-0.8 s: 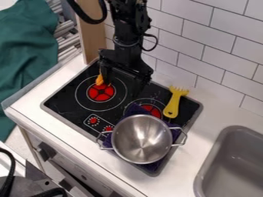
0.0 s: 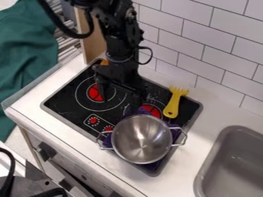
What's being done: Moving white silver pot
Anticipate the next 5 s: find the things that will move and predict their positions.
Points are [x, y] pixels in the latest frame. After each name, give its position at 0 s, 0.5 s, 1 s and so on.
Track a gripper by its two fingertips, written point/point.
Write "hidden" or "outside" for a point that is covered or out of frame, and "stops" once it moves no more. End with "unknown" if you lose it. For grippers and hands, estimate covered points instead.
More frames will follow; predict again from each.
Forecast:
silver pot with two handles: [142, 139] [142, 139] [142, 139] [142, 139] [143, 139] [147, 142] [171, 109] [162, 86] [141, 72] [140, 75] [139, 77]
black robot gripper: [103, 101]/[134, 114] [95, 111]/[126, 126] [100, 123]/[130, 138] [108, 131]/[134, 146] [114, 137]/[129, 146] [119, 131]/[126, 135] [145, 95]/[151, 98] [139, 78]/[144, 81] [118, 67]/[123, 69] [118, 73]/[123, 75] [117, 79]/[124, 81]

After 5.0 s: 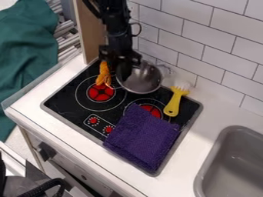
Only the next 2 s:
black robot gripper: [117, 79]/[124, 81] [108, 77]/[125, 83] [99, 75]/[125, 85] [98, 78]/[128, 90] [103, 84]/[131, 97]

